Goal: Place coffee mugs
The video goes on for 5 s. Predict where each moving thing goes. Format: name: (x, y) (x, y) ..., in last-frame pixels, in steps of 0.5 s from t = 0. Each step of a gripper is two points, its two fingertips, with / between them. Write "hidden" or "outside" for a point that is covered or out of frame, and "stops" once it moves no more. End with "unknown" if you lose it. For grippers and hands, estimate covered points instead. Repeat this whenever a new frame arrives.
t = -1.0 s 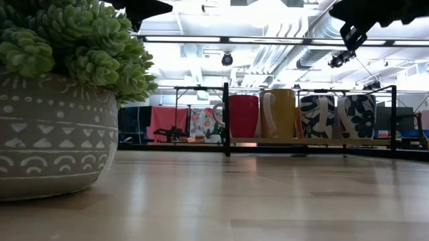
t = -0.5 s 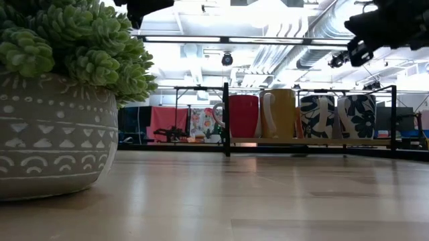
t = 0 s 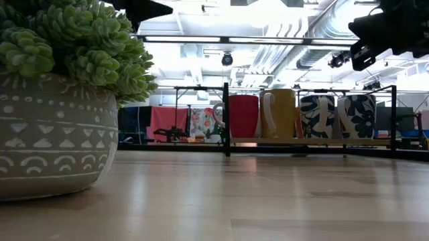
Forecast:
left gripper: (133, 33)/(136, 33) (128, 42)/(131, 42) (123, 52)/(127, 52) (118, 62)/(122, 62) (118, 62)/(122, 62) (118, 62)/(122, 62) (117, 60)/(121, 60) (114, 57)/(118, 57) (102, 57)/(106, 57) (91, 57)/(95, 57) (80, 57)/(84, 57)
right gripper: (355, 70)/(360, 70) (355, 74)/(361, 74) (356, 78)/(362, 78) stops

